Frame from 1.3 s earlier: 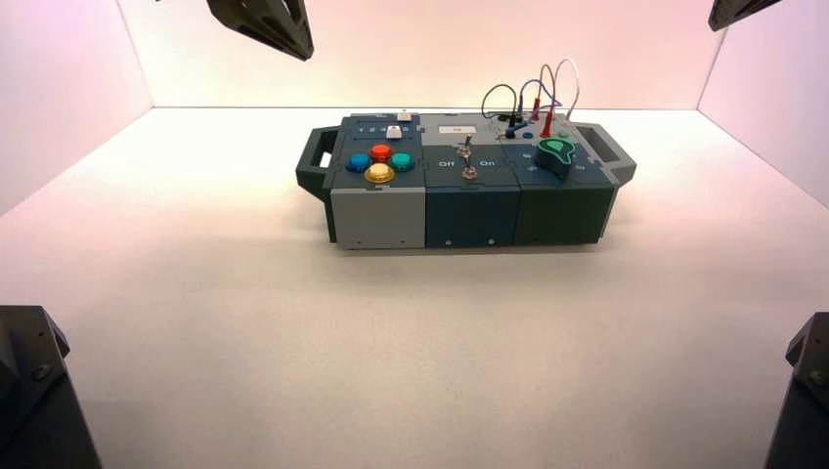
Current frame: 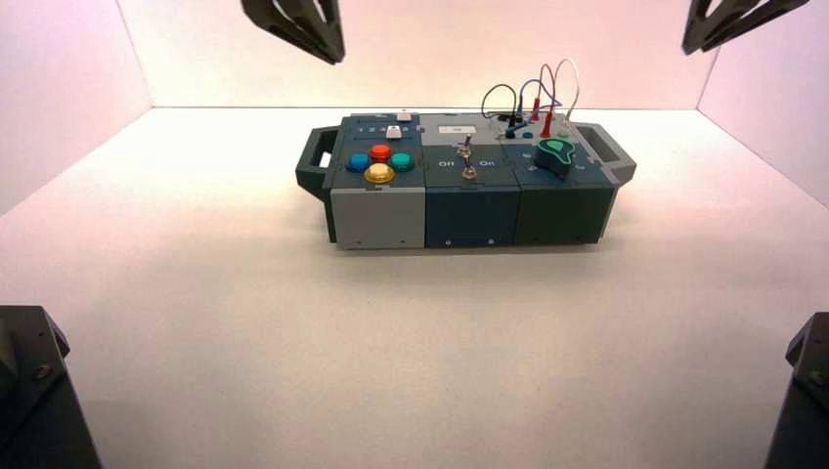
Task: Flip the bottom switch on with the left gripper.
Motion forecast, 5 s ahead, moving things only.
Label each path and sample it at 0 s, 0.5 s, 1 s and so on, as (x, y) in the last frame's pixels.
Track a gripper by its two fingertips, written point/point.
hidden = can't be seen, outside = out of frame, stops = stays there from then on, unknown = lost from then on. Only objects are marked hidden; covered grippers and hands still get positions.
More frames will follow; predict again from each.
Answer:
robot's left gripper: (322, 55)/(330, 53) (334, 65)/(364, 59) (344, 85)/(375, 81) (354, 76)/(385, 71) (390, 102)/(391, 102) (434, 144)/(435, 144) (456, 153)/(456, 153) (462, 163)/(463, 163) (457, 164)/(458, 164) (449, 159)/(449, 159) (464, 153)/(464, 153)
robot's right gripper: (691, 38)/(738, 34) (652, 83)/(716, 80) (609, 120)/(665, 119) (588, 148)/(644, 147) (598, 154)/(632, 153) stops

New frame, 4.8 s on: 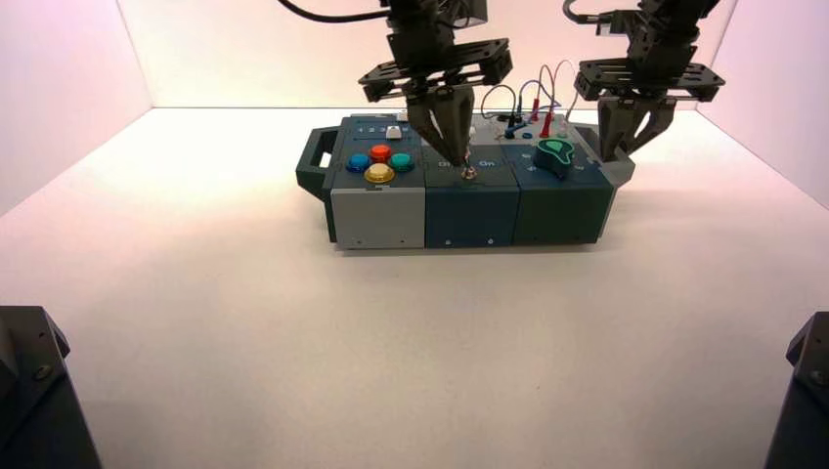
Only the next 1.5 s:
robot's left gripper: (460, 158)/(460, 158) (466, 153)/(467, 153) (476, 159)/(476, 159) (508, 156)/(508, 156)

